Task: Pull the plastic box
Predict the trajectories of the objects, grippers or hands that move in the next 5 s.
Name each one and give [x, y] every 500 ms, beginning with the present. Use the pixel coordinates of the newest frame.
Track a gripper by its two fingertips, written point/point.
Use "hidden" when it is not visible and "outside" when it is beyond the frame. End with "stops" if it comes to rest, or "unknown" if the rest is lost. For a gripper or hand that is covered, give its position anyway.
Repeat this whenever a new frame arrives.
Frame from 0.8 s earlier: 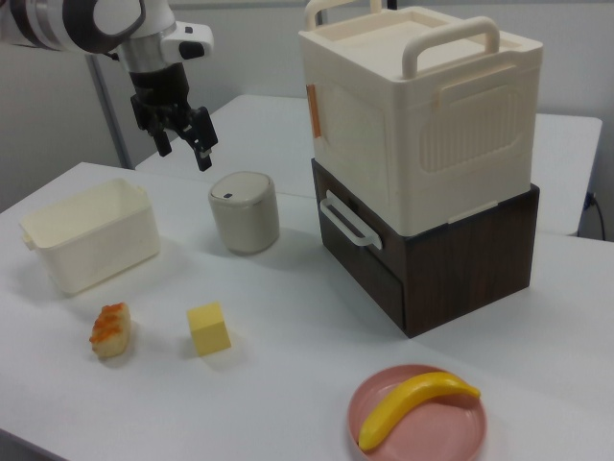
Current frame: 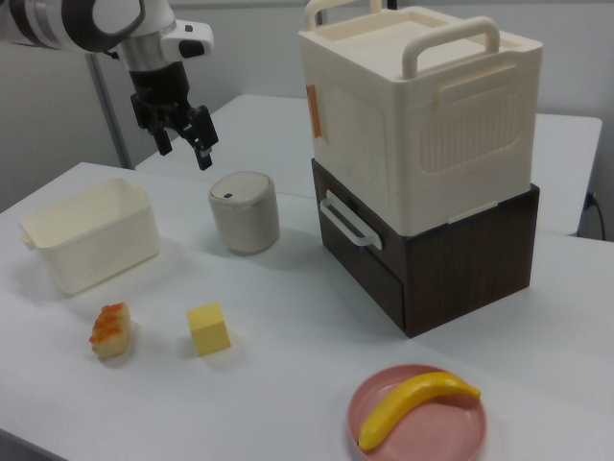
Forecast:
cream plastic box: [91, 235] [91, 235] [91, 235] [91, 235] [91, 235] [91, 235] [91, 235] [91, 237] [92, 241] [103, 247] [125, 255]
black robot gripper: [165, 154]/[205, 168] [165, 154]/[205, 168] [153, 159]/[195, 170] [123, 173]/[168, 173] [94, 187]/[141, 177] [74, 202]/[121, 185] [72, 220]/[115, 199] [73, 234]/[116, 212] [77, 247]/[122, 224] [94, 256]/[140, 233] [122, 254]/[166, 233]

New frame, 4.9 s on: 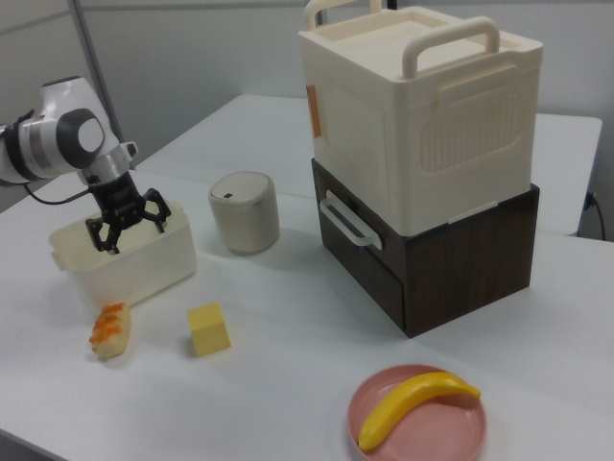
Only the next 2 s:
black robot gripper: [121, 261]/[166, 237] [128, 226]/[168, 214] [134, 190]/[171, 191] [143, 160]/[177, 171] [164, 157]/[201, 173]

